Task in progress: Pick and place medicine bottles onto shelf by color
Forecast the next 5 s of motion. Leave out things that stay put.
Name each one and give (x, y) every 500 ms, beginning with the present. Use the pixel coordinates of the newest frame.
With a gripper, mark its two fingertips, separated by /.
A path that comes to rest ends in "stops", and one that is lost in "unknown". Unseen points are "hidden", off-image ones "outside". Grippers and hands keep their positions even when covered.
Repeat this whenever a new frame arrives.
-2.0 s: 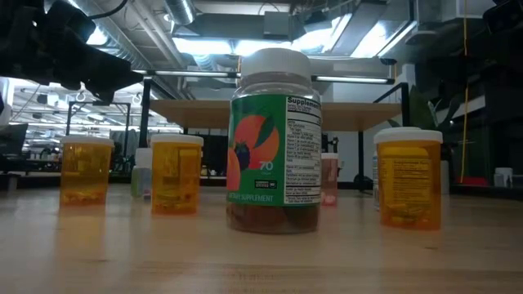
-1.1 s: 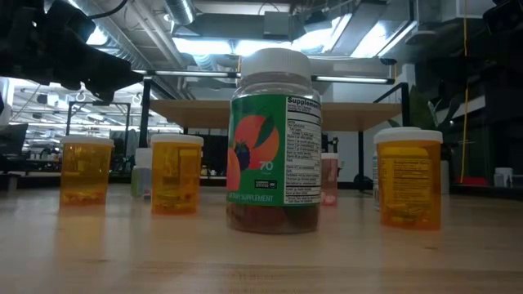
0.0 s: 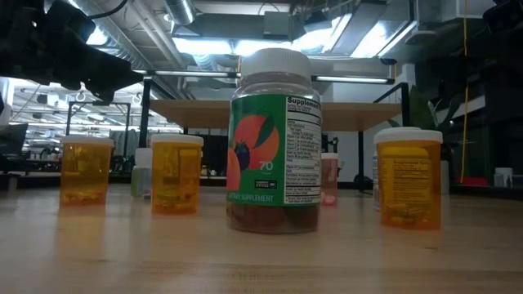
wooden shelf with black frame: (275, 134) (275, 134) (268, 134) (250, 135) (243, 135) (246, 137) stops
robot's left gripper: (141, 77)/(129, 67) (141, 76)/(130, 66) (143, 77)/(132, 68) (142, 79)/(132, 70) (142, 79)/(132, 70) (142, 79)/(132, 70) (142, 80)/(132, 70) (143, 39)/(131, 24) (161, 56)/(151, 45) (163, 70)/(151, 61) (163, 70)/(151, 61)
robot's right gripper: (466, 46)/(425, 65) (455, 2)/(421, 29) (416, 76)/(390, 97) (413, 78)/(381, 94) (378, 98)/(363, 100) (375, 107)/(368, 103) (380, 116)/(373, 109) (394, 24)/(369, 44) outside/(392, 32) (423, 104)/(387, 111) (415, 158)/(383, 151)

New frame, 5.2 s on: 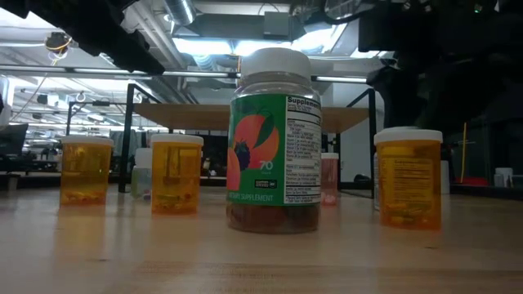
white supplement bottle: (400, 171) (404, 123) (350, 35) (326, 55) (325, 91) (324, 93) stops
robot's right gripper: (412, 159)/(385, 153) (402, 119)/(390, 123) outside (331, 47)/(332, 50) (325, 82)/(326, 86) (320, 87)/(320, 91) (299, 9)/(297, 26) outside/(318, 25) (336, 113)/(313, 118) (329, 146)/(316, 146) (325, 175)/(314, 168)

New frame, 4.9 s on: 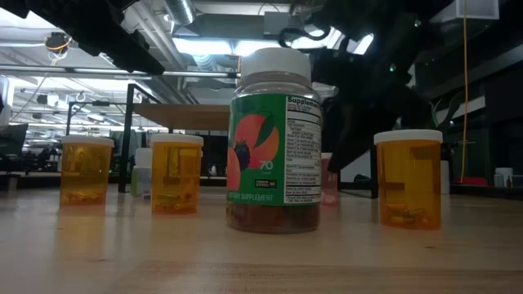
pink pill bottle: (326, 179) (315, 138) (304, 97) (293, 56) hidden hidden hidden hidden hidden hidden hidden
robot's right gripper: (325, 173)/(314, 167) (323, 172)/(319, 170) (309, 84)/(305, 87) (293, 51)/(292, 53) (290, 82)/(289, 83) (285, 95)/(285, 96) (288, 96)/(287, 98) (286, 95)/(285, 97) (277, 55)/(279, 61) outside/(334, 1) (426, 55)/(393, 74)

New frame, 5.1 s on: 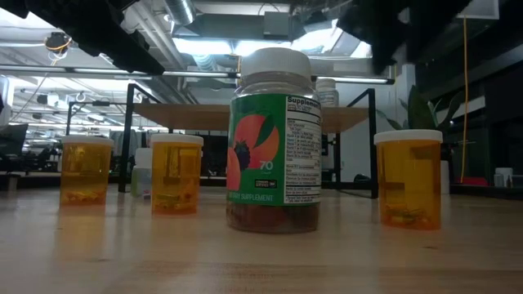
pink pill bottle: hidden hidden hidden hidden hidden (316, 166) hidden (271, 8) hidden hidden hidden
robot's right gripper: (394, 68)/(367, 79) (316, 96)/(303, 100) (293, 103)/(282, 106) (303, 131)/(289, 132) (294, 162)/(283, 158) (310, 149)/(301, 147) (281, 39)/(277, 41) (284, 10)/(286, 12) (290, 78)/(292, 82) (296, 95)/(297, 99) (286, 84)/(290, 93)

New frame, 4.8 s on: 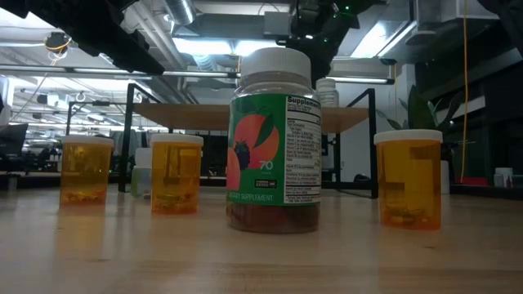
orange pill bottle: (85, 171) (85, 171) (85, 171) (85, 171) (85, 171) (85, 171) (85, 171) (85, 171) (94, 140) (140, 88) (184, 68)
robot's left gripper: (162, 70)/(151, 61) (162, 70)/(151, 61) (148, 68)/(134, 54) (122, 99)/(104, 89) (118, 100)/(95, 92) (99, 115)/(83, 106) (100, 127)/(81, 119) (104, 165)/(88, 170) (106, 157)/(96, 157) (163, 60)/(162, 59) (184, 79)/(190, 76)
robot's right gripper: (295, 93)/(298, 101) (284, 42)/(287, 58) outside/(319, 14) outside/(360, 16) (407, 11)/(389, 39) (399, 24)/(383, 51) (396, 23)/(380, 50) stops

